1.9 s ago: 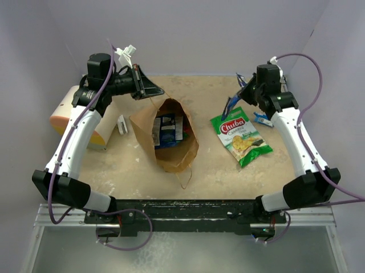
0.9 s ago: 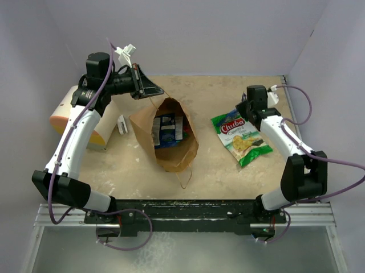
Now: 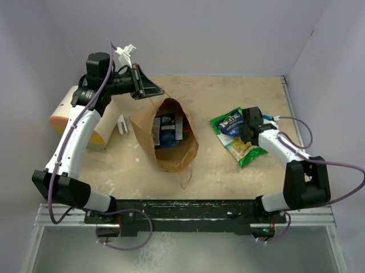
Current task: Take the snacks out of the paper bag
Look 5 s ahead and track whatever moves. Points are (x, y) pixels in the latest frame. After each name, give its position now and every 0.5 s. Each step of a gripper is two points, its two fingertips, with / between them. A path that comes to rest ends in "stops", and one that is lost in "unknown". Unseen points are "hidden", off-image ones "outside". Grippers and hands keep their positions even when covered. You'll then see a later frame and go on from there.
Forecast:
blue Kettle chips bag: (235, 125) (236, 133) (239, 135) stops
robot's right gripper: (241, 132)/(241, 134) (240, 146)/(245, 158) (228, 129)/(244, 132) (179, 159)/(180, 138) (167, 158)/(164, 140) (165, 153)/(162, 137) (168, 148)/(167, 135) (167, 143)/(166, 140) (167, 142)/(167, 142) (170, 137)/(170, 137) (179, 131)/(179, 131)

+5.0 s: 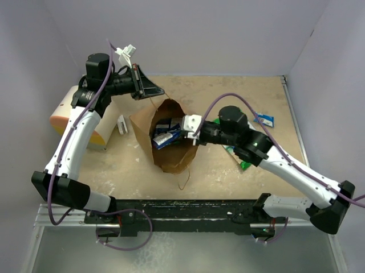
blue and green Burts vinegar chips bag: (167, 137) (173, 127) (200, 94) (226, 96) (234, 101) (241, 116) (239, 124) (236, 128) (236, 129) (237, 131) (238, 133)
robot's right gripper: (179, 131)/(179, 131) (195, 120)/(195, 120) (222, 89)/(222, 89) (236, 92)/(236, 92) (238, 99)/(238, 99) (246, 116)/(246, 116) (251, 128)/(251, 128) (248, 138)/(248, 138) (248, 139)/(248, 140) (242, 144)/(243, 147) (238, 134)/(247, 142)

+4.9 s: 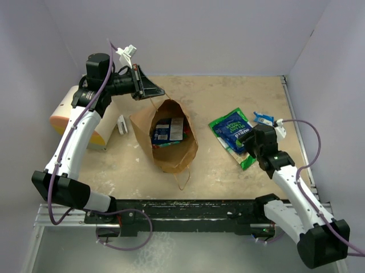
blue and red Burts chilli chips bag: (168, 131) (168, 131) (168, 132) (168, 133) (168, 133) (167, 132) (166, 131) (166, 131) (167, 128) (169, 125) (170, 119)
robot's right gripper: (239, 136)/(247, 145) (219, 126)/(230, 120) (168, 154)/(168, 141) (166, 148)/(166, 138) (171, 143)/(172, 133) (173, 140)/(175, 132) (171, 134)/(173, 126) (170, 130)/(170, 127) (170, 125)/(170, 125) (176, 130)/(176, 130) (183, 105)/(183, 105)

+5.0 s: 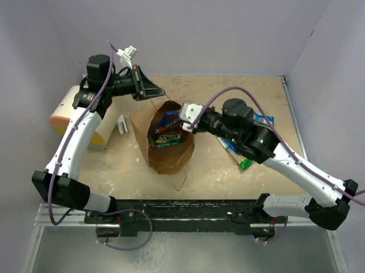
blue and red Burts chilli chips bag: (170, 122) (201, 75) (233, 86) (238, 105) (236, 115) (234, 123) (236, 126) (239, 130) (241, 132) (243, 134) (244, 134)
robot's right gripper: (182, 109)/(182, 109) (211, 66)/(211, 66) (242, 80)/(242, 80) (243, 96)/(243, 96) (242, 109)/(242, 109) (244, 123)/(244, 123) (245, 137)/(245, 137) (247, 141)/(247, 143) (251, 146)/(255, 152) (252, 128)/(261, 133) (201, 126)/(212, 122)

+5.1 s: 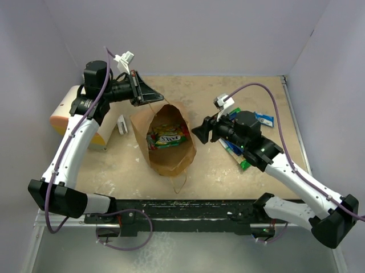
green and yellow Fox's candy bag: (168, 135) (168, 135) (168, 135) (168, 135) (168, 135) (168, 135) (168, 135) hidden (164, 142) (168, 143) (190, 115)
robot's right gripper: (192, 129)/(203, 122) (170, 147)/(175, 129) (168, 155)/(167, 139) (167, 153)/(165, 138) (163, 148)/(163, 136) (166, 142)/(167, 132) (166, 141)/(167, 135) (166, 138)/(166, 138) (170, 134)/(170, 134) (177, 135)/(177, 135) (193, 124)/(193, 124)

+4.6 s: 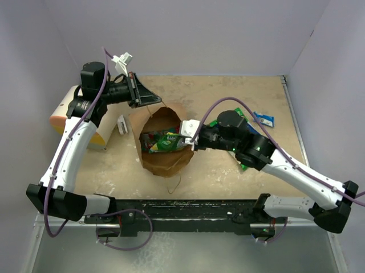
green and yellow Fox's candy bag: (169, 143) (198, 106) (225, 97) (240, 109) (234, 110) (235, 115) (237, 120) (239, 124) (240, 128) (242, 131) (242, 133)
robot's right gripper: (179, 135)/(179, 135) (205, 109)/(205, 109) (245, 79)/(245, 79) (247, 94)/(247, 94) (240, 98)/(240, 98) (245, 103)/(245, 103) (248, 114)/(248, 114) (255, 129)/(255, 129) (256, 140)/(256, 141) (256, 143)/(260, 148) (255, 132)/(266, 139)

